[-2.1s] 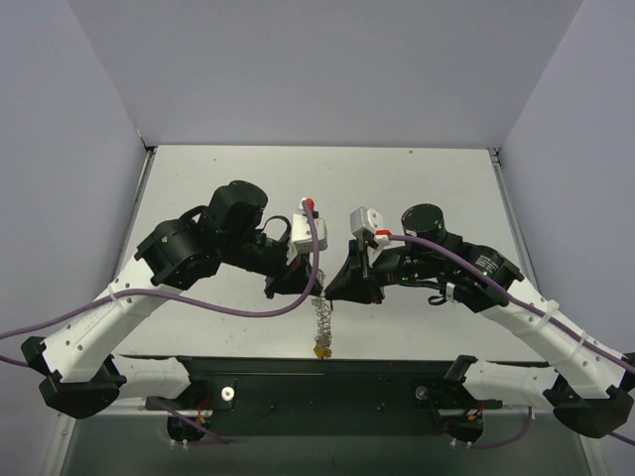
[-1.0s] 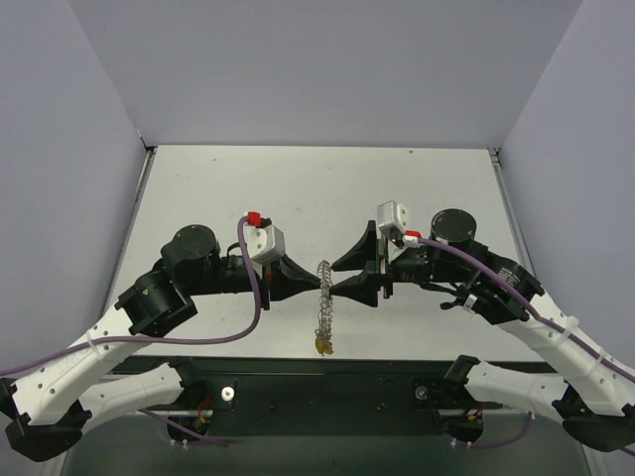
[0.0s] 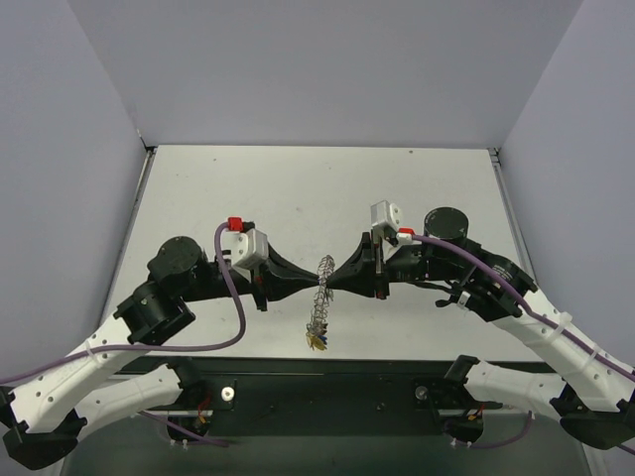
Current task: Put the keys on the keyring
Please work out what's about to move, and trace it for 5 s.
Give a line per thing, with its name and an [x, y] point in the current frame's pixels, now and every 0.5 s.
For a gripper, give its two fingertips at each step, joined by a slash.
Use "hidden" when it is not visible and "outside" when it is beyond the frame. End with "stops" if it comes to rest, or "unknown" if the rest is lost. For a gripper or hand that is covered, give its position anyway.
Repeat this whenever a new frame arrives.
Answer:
robot's left gripper: [319, 279]/[319, 279] [320, 275]/[320, 275] [321, 269]/[321, 269] [321, 269]/[321, 269] [322, 269]/[322, 269] [324, 270]/[324, 270] [321, 269]/[321, 269] [321, 270]/[321, 270] [306, 243]/[316, 283] [317, 233]/[324, 269] [323, 260]/[326, 275]
robot's right gripper: [325, 278]/[325, 278] [325, 277]/[325, 277] [330, 294]/[331, 270] [330, 284]/[331, 262] [325, 278]/[326, 265] [325, 269]/[325, 269] [326, 275]/[326, 265] [324, 269]/[324, 269] [325, 273]/[325, 273] stops

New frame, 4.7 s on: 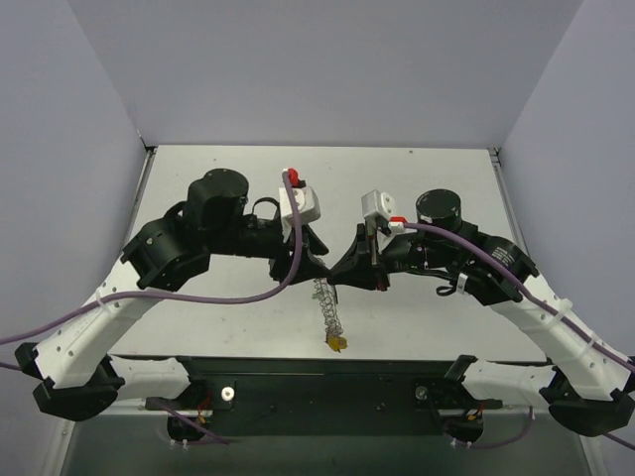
metal keyring disc with tagged keys: [326, 300] [324, 298] [328, 299] [330, 300] [335, 301] [337, 298] [344, 293] [346, 282] [345, 282] [341, 276] [341, 278]
key with black tag: [334, 293] [335, 292] [337, 292] [338, 293] [341, 293] [341, 291] [339, 287] [337, 280] [335, 278] [332, 274] [332, 274]
robot's left gripper: [327, 250]/[332, 272] [324, 264]/[326, 276] [329, 274]/[330, 283] [330, 280]/[330, 280] [333, 280]/[333, 281] [335, 280]/[335, 280] [332, 284]/[332, 284] [333, 266]/[333, 266] [330, 266]/[330, 266] [326, 260]/[326, 260] [327, 260]/[327, 260]
robot's right gripper: [325, 274]/[325, 274] [326, 275]/[326, 275] [328, 274]/[328, 274] [329, 275]/[329, 275] [332, 276]/[332, 276] [332, 274]/[332, 274] [336, 283]/[339, 253] [335, 278]/[338, 254] [334, 266]/[334, 265] stops

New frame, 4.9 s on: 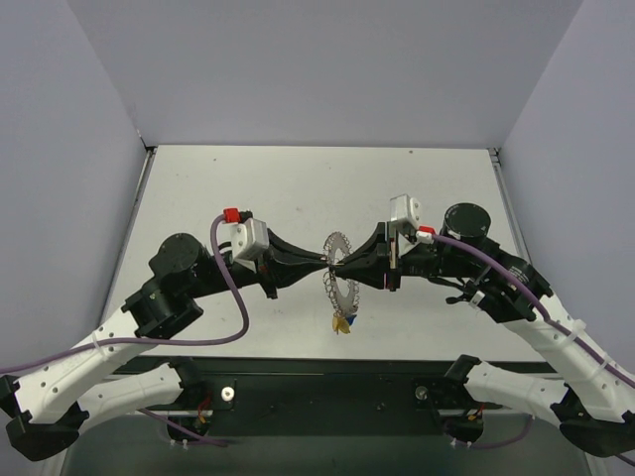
robot's right gripper: [333, 267]/[333, 266] [333, 268]/[333, 267] [338, 287]/[339, 260] [349, 269]/[349, 260] [333, 262]/[333, 256] [343, 261]/[344, 254] [333, 263]/[333, 260] [334, 269]/[334, 257] [333, 269]/[334, 255] [331, 259]/[331, 259] [327, 268]/[327, 268]

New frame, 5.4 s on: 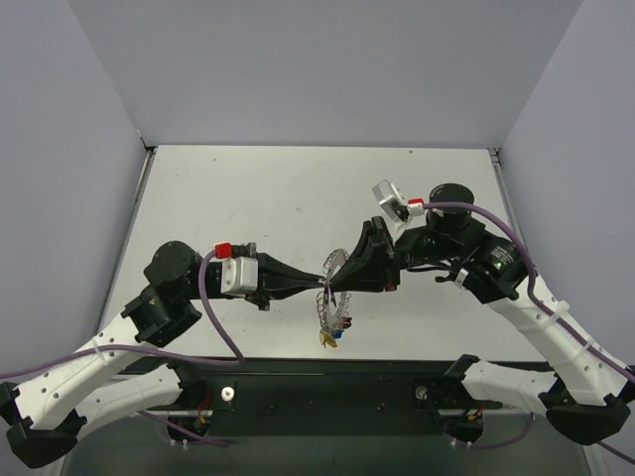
metal keyring disc with tagged keys: [334, 294] [340, 302] [343, 308] [346, 316] [348, 291] [343, 278] [337, 273] [331, 269] [325, 265] [332, 261] [322, 255]
key with black tag: [331, 295] [335, 307] [339, 314] [343, 311] [342, 291] [343, 271] [338, 264] [332, 259] [326, 254] [333, 249] [331, 249]
robot's left gripper: [324, 282]/[324, 282] [328, 290]/[328, 290] [334, 296]/[334, 296] [341, 303]/[341, 303] [329, 274]/[329, 274] [336, 251]/[336, 251] [333, 250]/[333, 250] [329, 247]/[329, 247] [322, 240]/[322, 240] [329, 242]/[329, 242] [312, 215]/[312, 215]
robot's right gripper: [329, 281]/[329, 281] [331, 293]/[331, 293] [336, 298]/[336, 298] [343, 306]/[342, 304] [352, 291]/[353, 265] [338, 251]/[342, 234] [329, 251]/[333, 236] [336, 250]/[340, 233] [325, 254]/[332, 237] [336, 271]/[353, 244] [343, 280]/[362, 254]

